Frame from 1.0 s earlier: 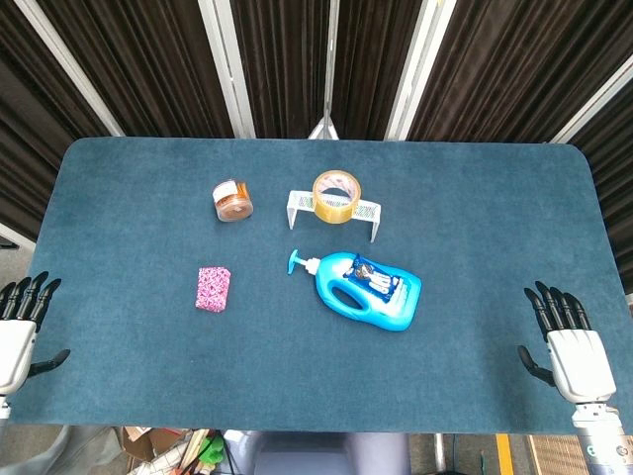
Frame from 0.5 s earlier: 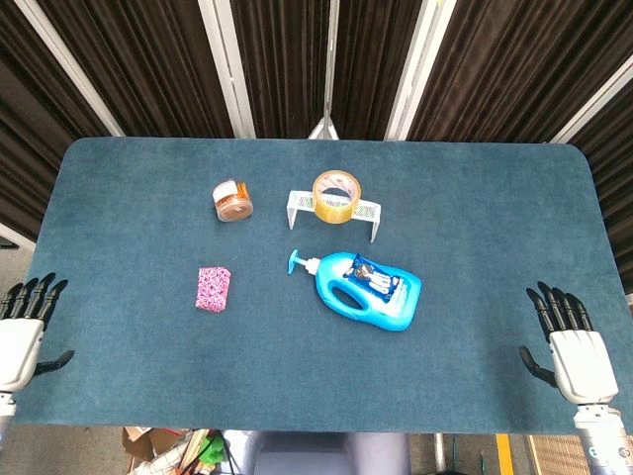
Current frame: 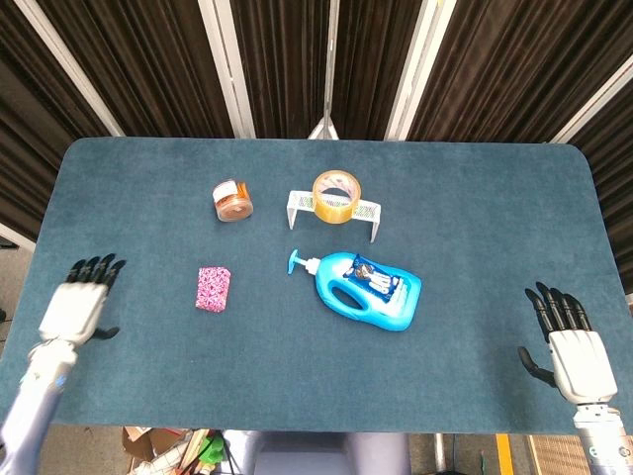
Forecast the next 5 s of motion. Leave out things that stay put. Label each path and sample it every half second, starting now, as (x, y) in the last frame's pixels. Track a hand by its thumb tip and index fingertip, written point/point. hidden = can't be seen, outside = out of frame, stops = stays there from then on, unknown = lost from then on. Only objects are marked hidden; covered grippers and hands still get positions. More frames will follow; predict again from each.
pink patterned playing card stack: (213, 288) (213, 288) (213, 288) (217, 287) (182, 290) (160, 304) (162, 309) (163, 309) (170, 309) (192, 313) (216, 332)
pink patterned playing card stack: (213, 289) (213, 289) (213, 289) (216, 288) (182, 291) (160, 305) (162, 310) stops
left robot hand: (119, 330)/(125, 261) (187, 316)/(198, 253) (211, 316)/(223, 256) (214, 312)/(226, 260) (178, 316)/(191, 262) (156, 330)/(170, 276) (156, 334)/(170, 274) (153, 334)/(165, 279) (165, 332)/(177, 281) (185, 337)/(199, 285) (205, 354)/(225, 305)

